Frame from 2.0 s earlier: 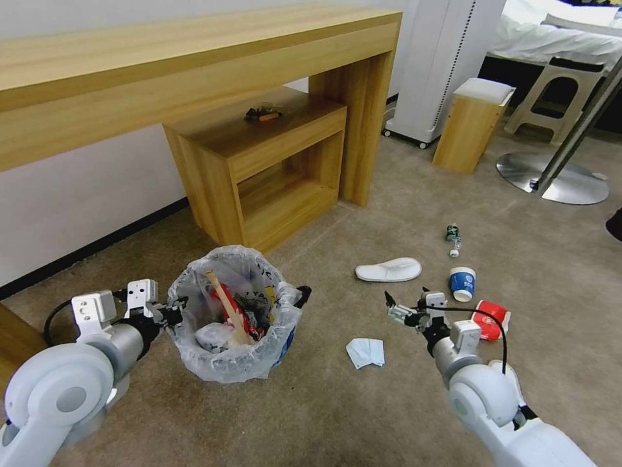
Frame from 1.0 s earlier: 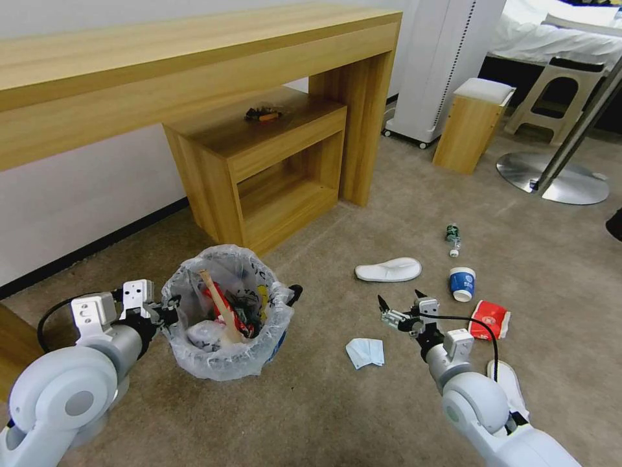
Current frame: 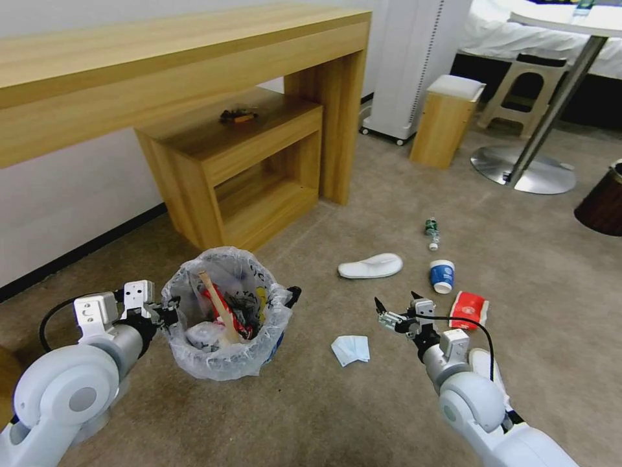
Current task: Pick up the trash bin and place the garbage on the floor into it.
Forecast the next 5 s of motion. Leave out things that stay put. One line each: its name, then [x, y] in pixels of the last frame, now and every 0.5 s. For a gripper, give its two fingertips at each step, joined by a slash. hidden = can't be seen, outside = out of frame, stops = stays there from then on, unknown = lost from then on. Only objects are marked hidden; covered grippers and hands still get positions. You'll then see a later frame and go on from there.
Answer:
light blue face mask: [351, 349] [335, 347] [335, 347] [335, 347] [335, 348] [335, 348] [334, 348] [336, 348] [337, 347] [339, 346] [344, 304]
white slipper: [491, 390] [472, 383] stops
robot's right gripper: [412, 293]/[376, 299] [408, 294]/[372, 301] [381, 302]/[348, 312] [357, 320]/[328, 334] [340, 333]/[314, 350] [344, 339]/[319, 356] [352, 340]/[326, 356] [351, 343]/[326, 359] [345, 349]/[333, 357] [343, 352]/[343, 352] [346, 317]/[346, 317]

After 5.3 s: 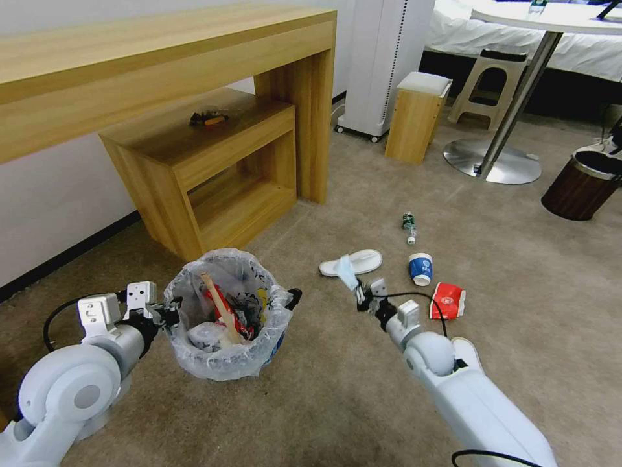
trash bin with plastic liner: [229, 315] [242, 320] [254, 324] [256, 329] [254, 331] [253, 329] [250, 325] [241, 318] stops
light blue face mask: [347, 272] [313, 263] [280, 255] [256, 278] [262, 284] [255, 310] [264, 291] [336, 242] [401, 220] [416, 218] [383, 216]
robot's left gripper: [180, 300]/[180, 300] [193, 305]/[193, 305] [208, 305]/[209, 305] [208, 304]/[209, 304] [209, 303]/[209, 303] [208, 303]/[208, 303] [206, 302]/[206, 302] [192, 298]/[193, 298] [183, 294]/[183, 294] [185, 295]/[185, 295] [191, 298]/[191, 298]
robot's right gripper: [348, 281]/[348, 281] [328, 233]/[328, 233] [282, 237]/[282, 238] [254, 285]/[254, 285] [263, 287]/[258, 297] [271, 273]/[255, 307] [280, 261]/[258, 300] [375, 207]/[339, 217] [462, 191]/[419, 195] [452, 195]/[409, 201] [428, 184]/[386, 196]

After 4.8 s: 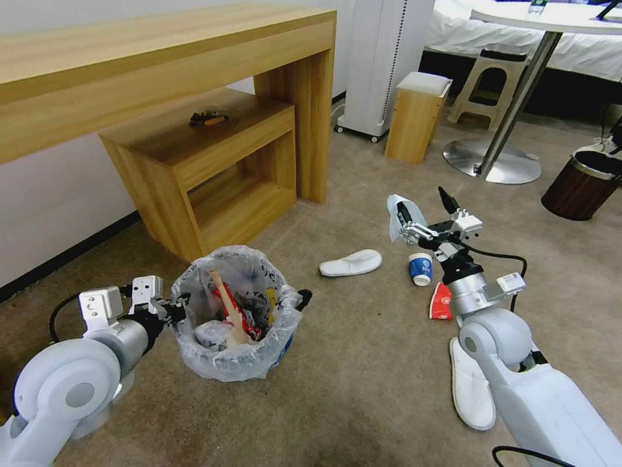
trash bin with plastic liner: [237, 313] [241, 316] [241, 315] [242, 316] [239, 313] [238, 312] [239, 312] [236, 308] [233, 303] stops
light blue face mask: [405, 217] [346, 218] [279, 234] [242, 267] [241, 304] [253, 319] [247, 329] [243, 326] [239, 321] stops
robot's left gripper: [188, 296]/[188, 296] [194, 298]/[194, 298] [194, 299]/[194, 299] [196, 298]/[196, 298] [191, 296]/[192, 296] [193, 296]/[193, 296] [194, 296]/[194, 296] [190, 293]/[190, 293] [184, 287]/[184, 287] stops
robot's right gripper: [440, 189]/[397, 199] [381, 179]/[344, 197] [303, 193]/[268, 218] [268, 215]/[235, 246] [259, 249]/[229, 287] [284, 266]/[258, 303] [299, 268]/[275, 304] [343, 214]/[309, 241] [473, 180]/[427, 185] [492, 182]/[442, 186] [489, 183]/[439, 188]

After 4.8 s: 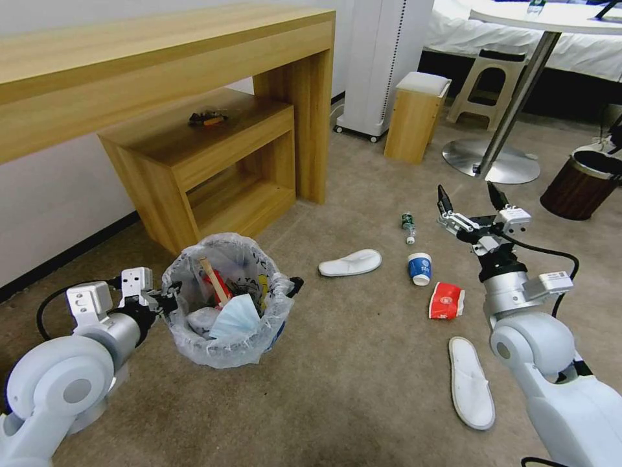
white slipper: [471, 383] [447, 369] [431, 359] stops

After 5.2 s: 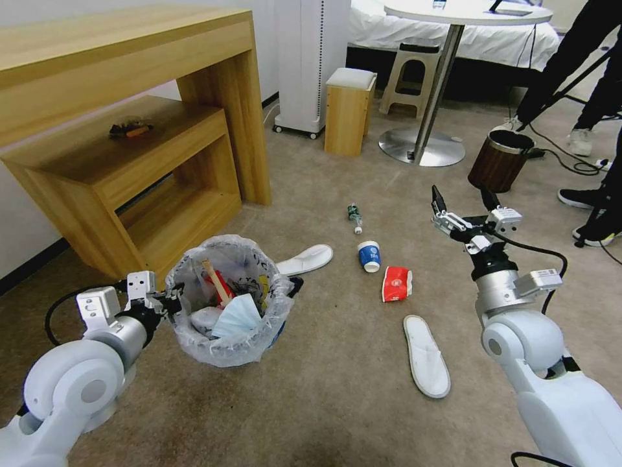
white slipper: [427, 357] [428, 362] [431, 372] [434, 383] [436, 389] stops
robot's right gripper: [482, 185]/[435, 188] [484, 186]/[436, 188] [484, 185]/[436, 188] [483, 191]/[435, 193] [462, 269]/[419, 271] [453, 344]/[413, 340] [453, 372]/[414, 363] [454, 388]/[415, 379] [458, 386]/[421, 376] [461, 394]/[424, 386] [447, 391]/[428, 388]

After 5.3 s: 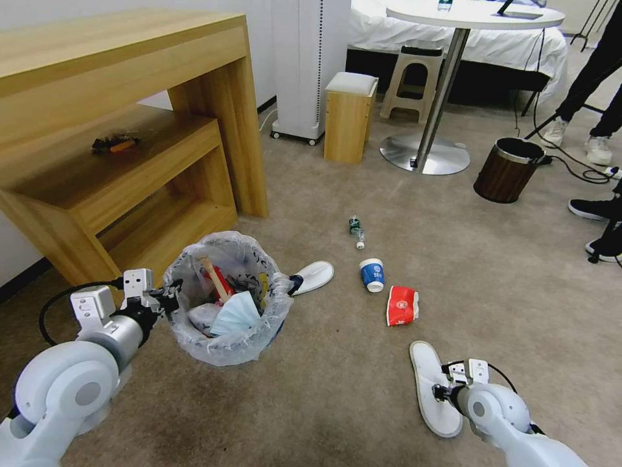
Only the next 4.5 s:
trash bin with plastic liner: [227, 299] [227, 299] [230, 300] [232, 302] [234, 304] [239, 308] [249, 313] [259, 318] stops
light blue face mask: [235, 315] [235, 315] [236, 317] [237, 319] [239, 321] [243, 324] [252, 329] [261, 335] stops
white slipper: [436, 389] [435, 388] [421, 328] [410, 268] [410, 206] [386, 171] [326, 175] [267, 179] [243, 209] [242, 232]
robot's left gripper: [181, 282]/[181, 282] [181, 282]/[181, 282] [182, 283]/[183, 283] [184, 285]/[184, 285] [183, 283]/[183, 283] [196, 291]/[196, 291] [218, 298]/[218, 298] [217, 295]/[217, 295] [214, 292]/[214, 292] [213, 290]/[213, 290]
robot's right gripper: [441, 389]/[435, 388] [443, 388]/[441, 388] [436, 356]/[436, 356] [414, 275]/[414, 275] [420, 224]/[420, 224] [404, 180]/[404, 181] [350, 185]/[349, 186] [291, 204]/[291, 204] [269, 237]/[269, 237] [270, 255]/[270, 255]

